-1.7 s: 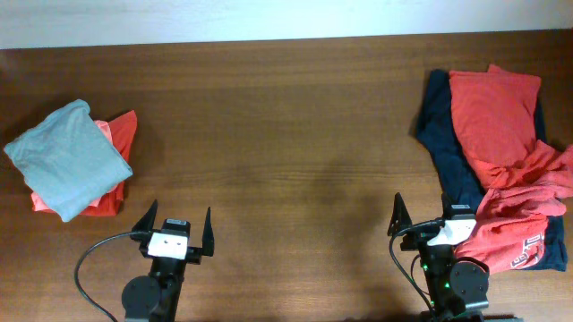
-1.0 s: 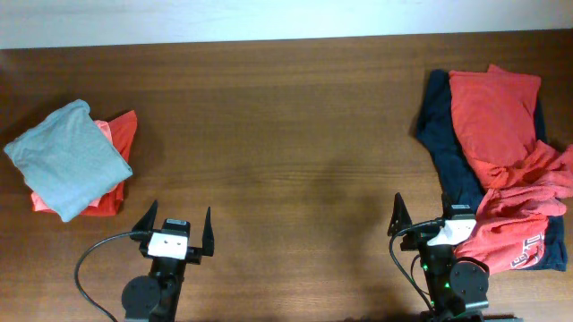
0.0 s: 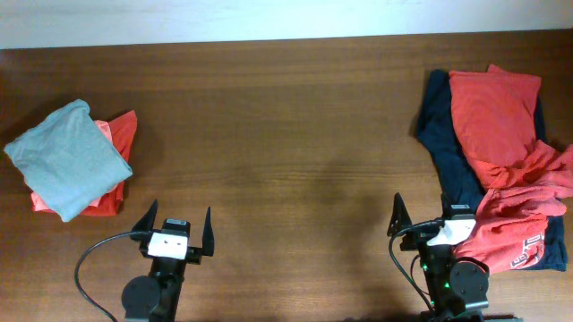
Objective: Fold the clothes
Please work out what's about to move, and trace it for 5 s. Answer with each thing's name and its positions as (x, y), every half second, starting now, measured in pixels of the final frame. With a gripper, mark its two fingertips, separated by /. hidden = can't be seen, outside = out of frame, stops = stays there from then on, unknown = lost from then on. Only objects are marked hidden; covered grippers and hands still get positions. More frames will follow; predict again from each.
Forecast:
red printed T-shirt: (509, 170) (509, 170) (509, 170) (509, 170) (468, 170) (418, 170) (367, 170) (369, 172) (369, 172) (365, 166) (347, 139)
robot's left gripper: (157, 203)/(206, 210) (147, 197)/(201, 203) (148, 172)/(201, 178) (149, 167)/(201, 173) (149, 167)/(201, 173) (149, 167)/(201, 173) (149, 163)/(201, 169) (162, 145)/(211, 155) (258, 116)/(294, 134) (318, 142)/(341, 164) (321, 149)/(321, 149)
robot's right gripper: (398, 195)/(442, 193) (406, 189)/(453, 189) (407, 160)/(455, 161) (505, 174)/(545, 200) (533, 209)/(547, 225) (533, 188)/(534, 189) (387, 162)/(405, 153) (433, 154)/(460, 152) (467, 164)/(497, 172) stops

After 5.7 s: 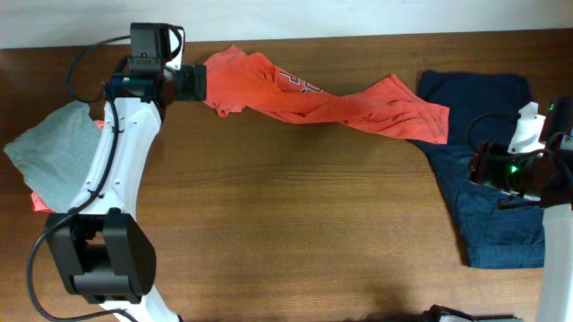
red printed T-shirt: (322, 100) (322, 100) (322, 100) (322, 102) (300, 109) (269, 136) (261, 157) (261, 157) (261, 158) (264, 156) (272, 149)
robot's left gripper: (156, 76)/(201, 79) (181, 97)/(222, 102) (205, 110)/(229, 113) (223, 111)/(223, 111) (191, 85)/(191, 85) (121, 92)/(121, 92) (160, 154)/(160, 154) (164, 154)/(164, 154) (164, 154)/(164, 154) (164, 154)/(164, 154) (163, 145)/(163, 145)
robot's right gripper: (470, 163)/(501, 172) (470, 163)/(501, 172) (470, 162)/(501, 171) (470, 162)/(501, 171) (470, 161)/(501, 170) (458, 163)/(488, 171) (351, 127)/(380, 119) (304, 116)/(334, 107) (299, 110)/(330, 101) (304, 112)/(308, 111) (332, 104)/(334, 103)

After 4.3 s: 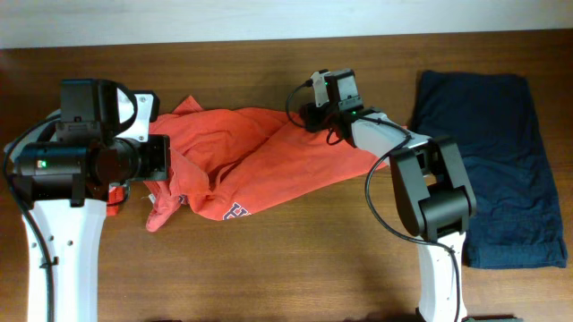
red printed T-shirt: (261, 158) (269, 151) (269, 145) (275, 166) (283, 192) (277, 192) (263, 168) (248, 49) (281, 106) (286, 120) (286, 120)
robot's left gripper: (164, 154)/(164, 154) (164, 151)/(164, 151) (162, 137)/(162, 137) (94, 82)/(94, 82) (32, 113)/(32, 113) (29, 122)/(29, 122) (119, 21)/(119, 21) outside (167, 131)/(167, 131) (180, 190)/(180, 190) (180, 185)/(180, 185)
robot's right gripper: (299, 112)/(316, 107) (311, 113)/(314, 112) (380, 64)/(381, 64) (468, 108)/(473, 107) (471, 131)/(476, 130) (475, 137)/(480, 136) (412, 77)/(414, 76) (443, 27)/(450, 25) (416, 144)/(421, 142) (407, 170)/(422, 166) (382, 145)/(401, 142)

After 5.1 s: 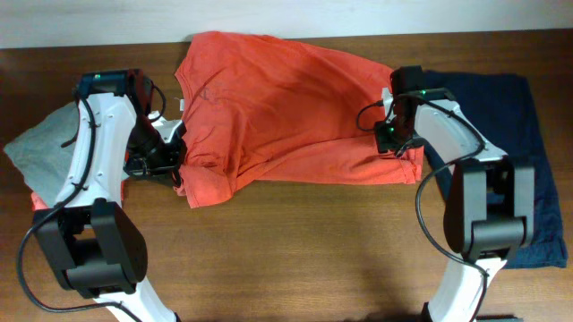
red printed T-shirt: (286, 120) (286, 120) (286, 120) (287, 120) (288, 121) (287, 124) (283, 137) (279, 151) (277, 160) (276, 165) (276, 166)
robot's left gripper: (180, 184)/(180, 184) (180, 183)/(180, 183) (180, 183)/(180, 183) (180, 183)/(180, 183) (180, 184)/(180, 184) (168, 187)/(168, 187) (154, 191)/(154, 191) (119, 204)/(119, 204) (114, 185)/(114, 185) (140, 160)/(140, 160) (155, 153)/(158, 152)
robot's right gripper: (380, 145)/(399, 142) (385, 136)/(404, 135) (388, 140)/(393, 140) (397, 141)/(403, 141) (409, 151)/(409, 151) (430, 184)/(431, 184) (434, 199)/(434, 199) (437, 219)/(437, 219) (432, 206)/(434, 206) (417, 191)/(419, 190) (410, 183)/(421, 182)

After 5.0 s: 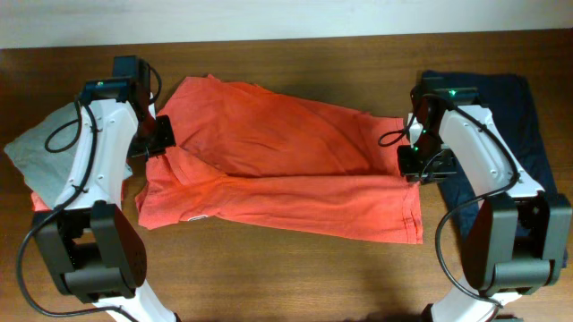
red printed T-shirt: (276, 166) (276, 166) (276, 166) (276, 166) (276, 166) (276, 166) (276, 164) (277, 164) (277, 164) (263, 169) (263, 169)
robot's left gripper: (155, 153)/(158, 152) (153, 165)/(161, 163) (177, 180)/(187, 177) (183, 183)/(200, 179) (182, 183)/(199, 179) (191, 173)/(191, 173) (201, 118)/(202, 117) (179, 195)/(196, 190) (162, 193)/(179, 189) (148, 215)/(164, 208) (148, 216)/(165, 209)
robot's right gripper: (410, 183)/(421, 182) (414, 181)/(416, 181) (398, 194)/(399, 194) (397, 194)/(399, 194) (397, 195)/(399, 195) (397, 196)/(399, 196) (397, 196)/(399, 196) (397, 197)/(400, 197) (397, 203)/(400, 203) (397, 204)/(401, 204) (384, 201)/(387, 201)

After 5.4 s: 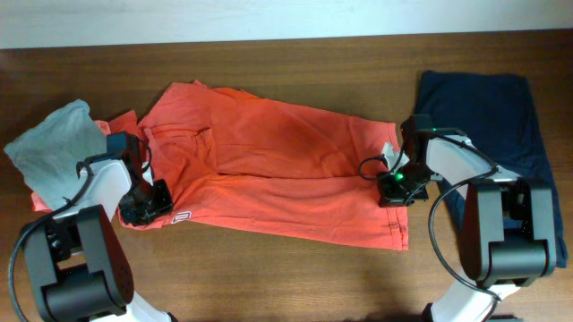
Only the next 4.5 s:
robot's left gripper: (149, 220)/(165, 213) (158, 231)/(170, 226) (148, 216)/(171, 206) (125, 122)/(157, 113) (148, 119)/(173, 113) (150, 102)/(175, 99) (172, 113)/(175, 112) (167, 112)/(167, 112) (167, 118)/(167, 118) (168, 120)/(168, 120)
robot's right gripper: (381, 205)/(383, 205) (403, 195)/(405, 195) (418, 177)/(424, 178) (421, 160)/(430, 161) (419, 162)/(429, 163) (419, 165)/(429, 166) (420, 165)/(429, 166) (415, 129)/(431, 131) (395, 124)/(411, 125) (400, 123)/(401, 123)

